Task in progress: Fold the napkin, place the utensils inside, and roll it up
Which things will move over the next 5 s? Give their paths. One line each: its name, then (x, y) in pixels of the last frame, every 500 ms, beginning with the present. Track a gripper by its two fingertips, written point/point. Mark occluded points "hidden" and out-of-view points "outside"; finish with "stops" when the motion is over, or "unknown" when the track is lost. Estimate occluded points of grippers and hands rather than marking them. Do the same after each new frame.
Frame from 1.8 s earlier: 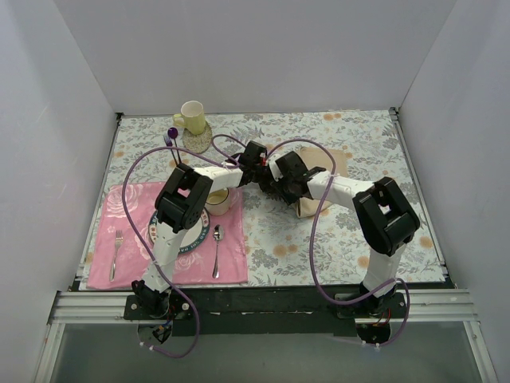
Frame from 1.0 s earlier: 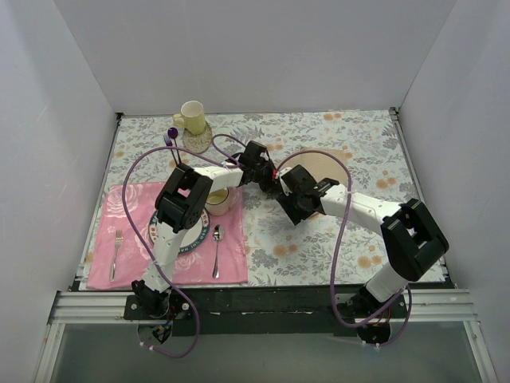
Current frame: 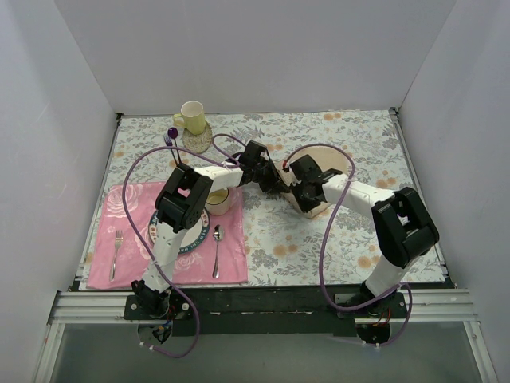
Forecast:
robot's left gripper: (287, 191)/(288, 190) (287, 191)/(288, 190) (287, 191)/(288, 190) (288, 191)/(289, 190) (288, 191)/(289, 190) (287, 190)/(289, 189) (273, 179)/(279, 175) (265, 182)/(270, 179) (258, 180)/(269, 175) (267, 172)/(271, 170) (267, 175)/(271, 173)
robot's right gripper: (305, 208)/(305, 208) (303, 212)/(306, 211) (307, 214)/(307, 214) (310, 211)/(313, 211) (296, 198)/(301, 196) (299, 200)/(299, 200) stops

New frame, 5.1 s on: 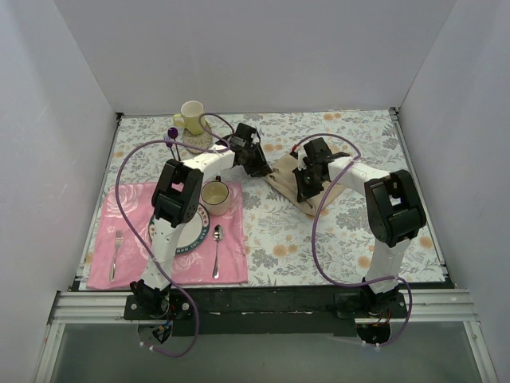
beige cloth napkin: (312, 181) (312, 181) (312, 181) (313, 182) (314, 182) (315, 185) (316, 189) (317, 191) (318, 190) (317, 188) (314, 188)
robot's left gripper: (266, 175)/(271, 172) (265, 183)/(275, 179) (269, 190)/(282, 182) (273, 192)/(282, 184) (278, 187)/(280, 185) (281, 185)/(283, 184) (280, 187)/(282, 186) (280, 188)/(282, 187) (280, 189)/(282, 188) (279, 189)/(281, 188) (268, 187)/(282, 180)
robot's right gripper: (299, 200)/(299, 200) (299, 200)/(299, 200) (298, 200)/(298, 200) (298, 200)/(298, 200) (298, 200)/(298, 200) (294, 199)/(298, 198) (289, 202)/(297, 197) (280, 195)/(290, 190) (283, 199)/(291, 195) (284, 197)/(286, 196) (282, 196)/(282, 196)

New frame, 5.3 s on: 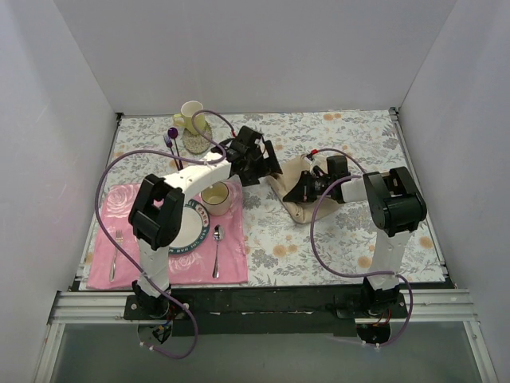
robot's left gripper: (259, 182)/(281, 172) (276, 194)/(278, 193) (283, 189)/(284, 188) (285, 192)/(286, 191) (287, 194)/(288, 193) (286, 194)/(287, 193) (284, 193)/(285, 192) (276, 185)/(285, 179) (264, 194)/(280, 182) (271, 192)/(278, 186) (275, 187)/(278, 186)
robot's right gripper: (285, 200)/(285, 200) (287, 203)/(287, 203) (288, 203)/(288, 203) (289, 201)/(290, 201) (283, 196)/(293, 190) (286, 207)/(296, 198) (288, 204)/(289, 204) (285, 202)/(285, 202) stops

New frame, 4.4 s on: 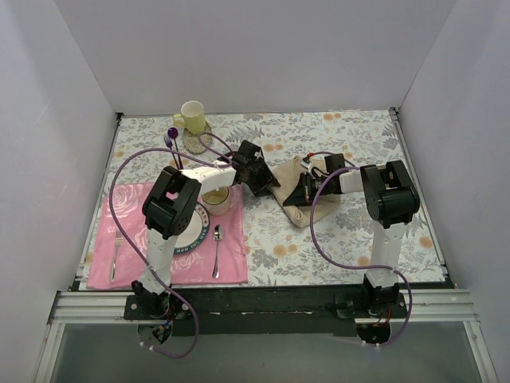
robot's left gripper: (270, 193)/(279, 185) (275, 187)/(278, 186) (273, 188)/(276, 186) (273, 188)/(275, 187) (272, 188)/(274, 187) (273, 189)/(275, 187) (273, 189)/(275, 187) (273, 190)/(275, 188) (273, 190)/(275, 188) (266, 188)/(278, 180) (251, 194)/(269, 183)
robot's right gripper: (284, 205)/(284, 205) (283, 204)/(284, 204) (279, 200)/(290, 195) (278, 209)/(287, 205) (278, 207)/(285, 205) (276, 204)/(288, 197) (276, 215)/(286, 204) (279, 212)/(286, 202) (287, 205)/(288, 205) (285, 205)/(286, 204) (282, 202)/(283, 201)

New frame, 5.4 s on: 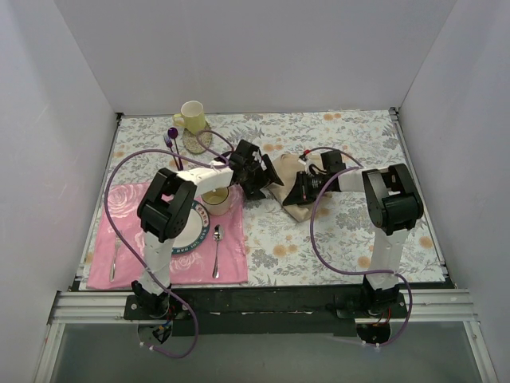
robot's left gripper: (264, 196)/(282, 183) (270, 189)/(280, 182) (272, 185)/(274, 184) (275, 184)/(277, 183) (275, 185)/(278, 184) (275, 185)/(277, 184) (273, 185)/(276, 184) (265, 185)/(279, 179) (259, 190)/(279, 180) (271, 183)/(276, 181) (271, 184)/(275, 182)
robot's right gripper: (283, 204)/(284, 204) (283, 203)/(283, 204) (284, 201)/(285, 202) (282, 194)/(290, 189) (282, 209)/(290, 200) (286, 207)/(293, 199) (290, 201)/(293, 198) (281, 201)/(285, 200) (282, 203)/(284, 203) (285, 206)/(286, 206) (276, 203)/(286, 197)

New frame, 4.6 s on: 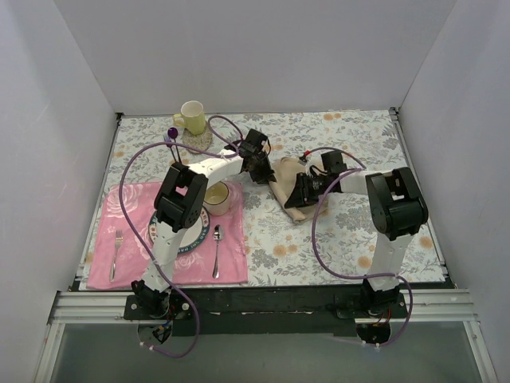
robot's left gripper: (272, 183)/(275, 181) (271, 184)/(275, 182) (270, 184)/(273, 182) (270, 185)/(274, 183) (259, 188)/(282, 178) (270, 190)/(286, 181) (273, 188)/(277, 186) (274, 188)/(278, 186) (273, 188)/(277, 186) (273, 188)/(277, 186) (260, 185)/(282, 175)
robot's right gripper: (285, 206)/(287, 206) (272, 200)/(284, 192) (274, 205)/(285, 197) (282, 203)/(285, 201) (282, 200)/(284, 200) (282, 204)/(284, 204) (283, 203)/(287, 203) (274, 201)/(289, 192) (276, 199)/(287, 193) (277, 201)/(284, 198) (281, 198)/(283, 198)

